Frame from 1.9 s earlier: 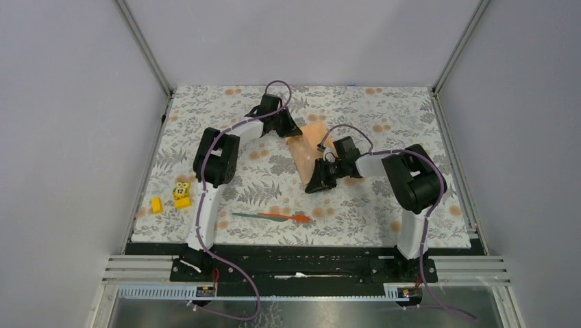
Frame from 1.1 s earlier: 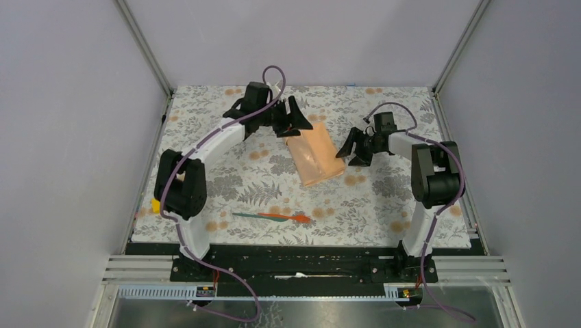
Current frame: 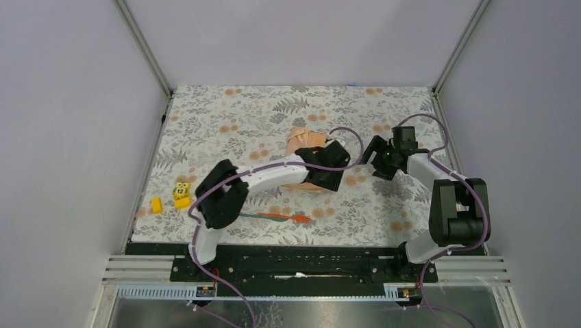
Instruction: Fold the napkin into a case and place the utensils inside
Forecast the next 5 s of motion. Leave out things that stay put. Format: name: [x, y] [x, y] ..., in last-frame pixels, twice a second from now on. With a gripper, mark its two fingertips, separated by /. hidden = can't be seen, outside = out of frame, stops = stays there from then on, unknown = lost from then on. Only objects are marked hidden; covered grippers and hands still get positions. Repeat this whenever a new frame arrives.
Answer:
robot's left gripper: [319, 182]/[333, 186] [314, 188]/[324, 192] [316, 185]/[327, 190] [316, 182]/[324, 186] [318, 186]/[321, 187] [314, 186]/[314, 186] [315, 186]/[315, 186] [316, 186]/[316, 186] [320, 186]/[320, 186] [331, 190]/[331, 190] [333, 193]/[333, 193]
robot's right gripper: [356, 163]/[372, 173] [350, 168]/[365, 178] [349, 168]/[363, 178] [348, 169]/[362, 179] [344, 171]/[358, 181] [332, 160]/[344, 173] [319, 151]/[327, 164] [324, 150]/[328, 155] [329, 154]/[329, 154] [336, 153]/[336, 153] [337, 153]/[337, 153]

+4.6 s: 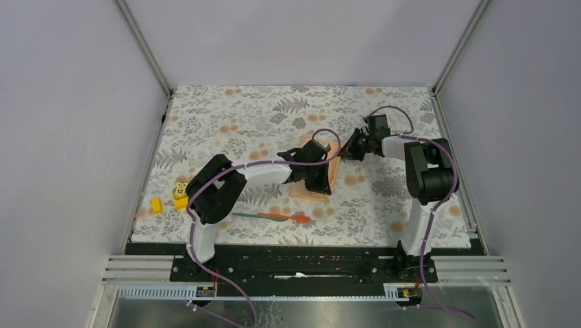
peach cloth napkin: [315, 169] [311, 169] [306, 170] [296, 173] [293, 173] [293, 173] stops
robot's left gripper: [330, 193]/[330, 193] [332, 193]/[332, 193] [320, 191]/[320, 191] [307, 196]/[307, 196] [295, 197]/[302, 195] [281, 170]/[284, 168] [289, 164]/[289, 164] [290, 163]/[290, 163] [280, 165]/[283, 164] [277, 168]/[277, 167] [277, 167]/[277, 167]
robot's right gripper: [337, 155]/[337, 155] [332, 152]/[332, 152] [320, 148]/[320, 148] [304, 152]/[304, 152] [302, 150]/[302, 150] [301, 150]/[301, 150] [298, 149]/[298, 149] [288, 156]/[288, 156] [286, 156]/[286, 156] stops

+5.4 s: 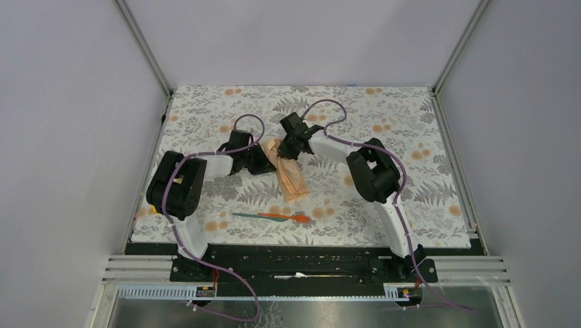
robot's left gripper: [274, 169]/[275, 168] [266, 173]/[281, 164] [272, 167]/[282, 162] [277, 163]/[278, 163] [277, 163]/[277, 163] [278, 164]/[278, 163] [277, 164]/[278, 164] [277, 164]/[278, 164] [273, 169]/[278, 167] [251, 174]/[270, 164] [260, 144]/[266, 142]
robot's right gripper: [280, 156]/[280, 156] [278, 155]/[278, 155] [279, 154]/[279, 154] [276, 154]/[278, 155] [276, 145]/[292, 147] [282, 146]/[296, 150] [286, 147]/[293, 150] [287, 147]/[287, 147] [282, 142]/[282, 142] [275, 141]/[275, 141] [275, 141]/[275, 141]

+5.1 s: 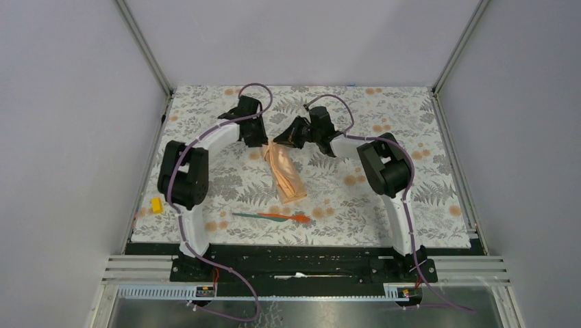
robot's right gripper: [274, 141]/[274, 141] [275, 142]/[275, 142] [275, 142]/[275, 142] [274, 143]/[274, 143] [269, 147]/[269, 147] [271, 152]/[271, 152] [269, 150]/[269, 150] [273, 150]/[273, 150] [279, 144]/[279, 144] [281, 146]/[281, 146] [269, 152]/[269, 152]

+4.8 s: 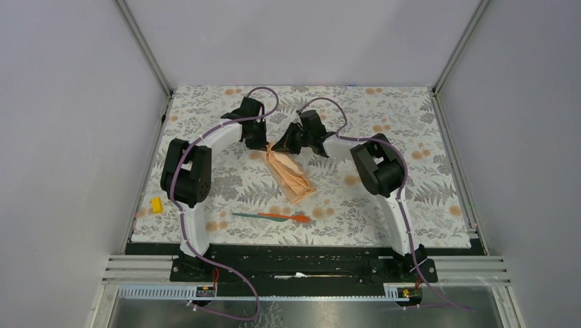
robot's left gripper: [266, 149]/[266, 149] [267, 151]/[267, 151] [265, 153]/[265, 153] [265, 154]/[265, 154] [263, 155]/[263, 155] [261, 157]/[261, 157] [258, 157]/[262, 156] [247, 153]/[260, 148] [258, 176]/[271, 166] [264, 164]/[279, 155] [270, 176]/[274, 172]
robot's right gripper: [273, 149]/[273, 149] [268, 152]/[268, 152] [270, 149]/[273, 153] [268, 150]/[268, 150] [262, 155]/[262, 155] [264, 157]/[264, 157] [262, 159]/[262, 159] [272, 152]/[281, 151] [304, 167]/[315, 169] [297, 171]/[309, 175] [294, 180]/[303, 173]

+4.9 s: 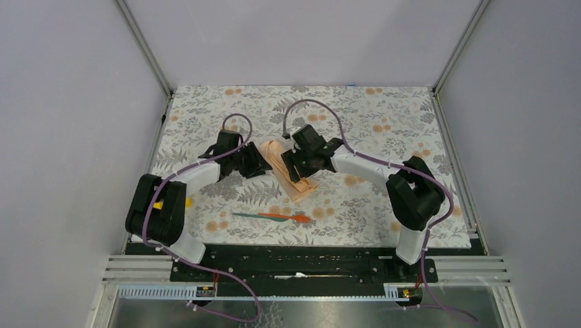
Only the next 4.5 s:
robot's left gripper: [265, 172]/[272, 168] [278, 176]/[280, 175] [280, 179]/[281, 179] [281, 175]/[283, 173] [283, 177]/[284, 175] [283, 178]/[284, 176] [283, 180]/[283, 180] [284, 180]/[284, 180] [281, 179]/[283, 177] [283, 187]/[283, 187]
robot's right gripper: [292, 178]/[306, 171] [294, 183]/[304, 174] [292, 187]/[301, 178] [292, 183]/[300, 176] [296, 179]/[296, 179] [296, 177]/[296, 177] [293, 179]/[293, 179] [286, 182]/[286, 182] stops

